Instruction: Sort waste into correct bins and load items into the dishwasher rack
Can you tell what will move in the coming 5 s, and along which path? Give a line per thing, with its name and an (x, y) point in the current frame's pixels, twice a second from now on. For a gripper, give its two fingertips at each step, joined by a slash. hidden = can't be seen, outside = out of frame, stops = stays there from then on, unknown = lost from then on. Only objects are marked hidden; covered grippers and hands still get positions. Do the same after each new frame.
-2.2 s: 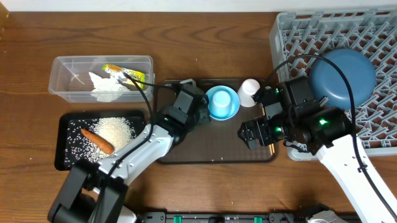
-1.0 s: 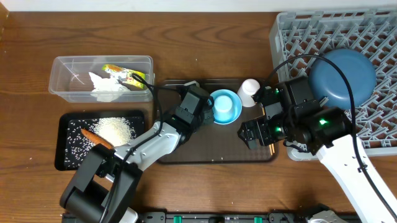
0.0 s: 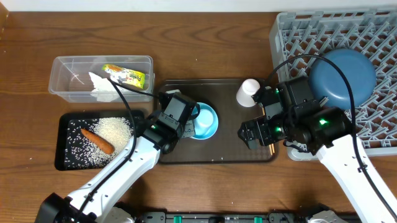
light blue cup: (203, 120) (200, 121) (197, 123) (195, 123) hidden hidden hidden hidden hidden hidden (210, 110)
robot's left gripper: (180, 121)/(181, 121) (174, 124)/(181, 123) (167, 125)/(183, 125) (173, 125)/(194, 124) (182, 127)/(201, 127) (187, 123)/(201, 123) (186, 120)/(202, 120) (180, 116)/(207, 115) (186, 115)/(204, 114) (186, 107)/(204, 107) (193, 106)/(210, 104)

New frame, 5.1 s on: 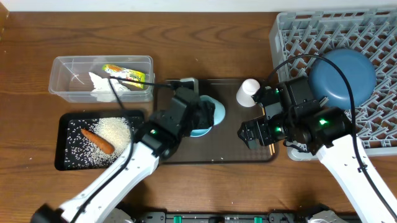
light blue bowl: (197, 118) (203, 115) (202, 110) stops
light blue cup: (210, 110) (221, 126) (219, 128) (188, 134) (181, 143) (175, 144) (172, 144) (179, 145) (188, 146) stops
robot's left gripper: (197, 108)/(214, 107) (209, 121)/(224, 120) (204, 122)/(219, 122) (174, 130)/(190, 126) (172, 125)/(187, 122) (174, 115)/(189, 112) (176, 113)/(190, 111) (194, 107)/(207, 105) (166, 117)/(179, 113) (149, 178)/(162, 173) (165, 175)/(170, 173)

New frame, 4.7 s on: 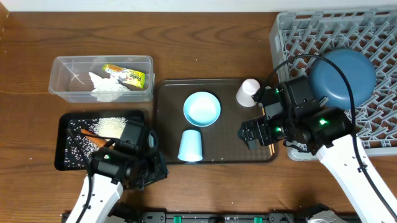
light blue cup: (190, 146) (189, 146) (187, 146) (187, 148) (187, 150) (187, 152) stops
robot's left gripper: (157, 176)/(167, 172) (169, 170)/(172, 168) (175, 160)/(175, 159) (171, 147)/(172, 146) (165, 147)/(172, 144) (156, 138)/(166, 135) (171, 158)/(180, 157) (175, 154)/(184, 153) (178, 154)/(186, 153) stops

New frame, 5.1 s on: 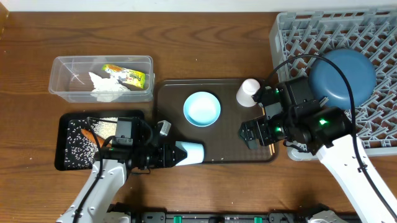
light blue cup: (189, 153) (189, 151) (193, 146) (199, 139) (205, 132) (207, 127) (207, 126) (213, 129) (213, 129) (212, 128) (211, 126)
robot's left gripper: (181, 156)/(186, 156) (186, 154)/(187, 154) (192, 151)/(192, 151) (198, 132)/(198, 132) (198, 132)/(198, 133) (198, 128)/(198, 128) (197, 127)/(197, 128) (204, 131)/(204, 131) stops
robot's right gripper: (239, 134)/(266, 125) (239, 134)/(266, 125) (239, 134)/(266, 125) (239, 134)/(266, 125) (234, 133)/(259, 123) (230, 137)/(242, 126) (229, 144)/(235, 123) (225, 144)/(230, 118) (218, 143)/(221, 122) (218, 140)/(220, 123) (218, 137)/(221, 121)

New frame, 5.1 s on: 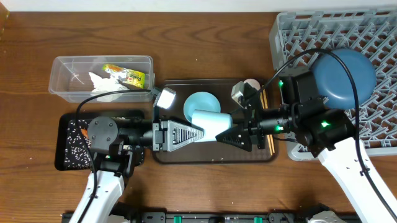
light blue cup: (211, 126) (238, 112) (269, 100) (308, 103) (325, 115) (326, 118) (326, 118) (324, 119) (332, 121) stops
robot's right gripper: (218, 137)/(222, 121) (234, 120)/(242, 108) (271, 107)/(285, 104) (309, 114)/(331, 114) (320, 121)/(343, 123) (320, 124)/(344, 126) (321, 124)/(345, 126) (320, 122)/(343, 125) (328, 121)/(350, 126) stops

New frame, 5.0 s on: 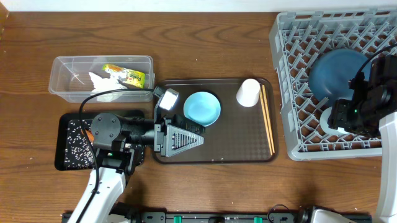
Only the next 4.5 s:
light blue cup: (335, 121) (339, 120) (337, 116) (337, 115) (336, 113) (336, 113) (331, 115) (328, 116) stops
robot's right gripper: (330, 121)/(352, 127) (334, 118)/(356, 124) (332, 114)/(352, 121) (331, 114)/(351, 121) (331, 111)/(352, 118) (331, 111)/(351, 118) (326, 114)/(346, 121) (323, 116)/(342, 123) (320, 115)/(343, 124) (321, 112)/(347, 123)

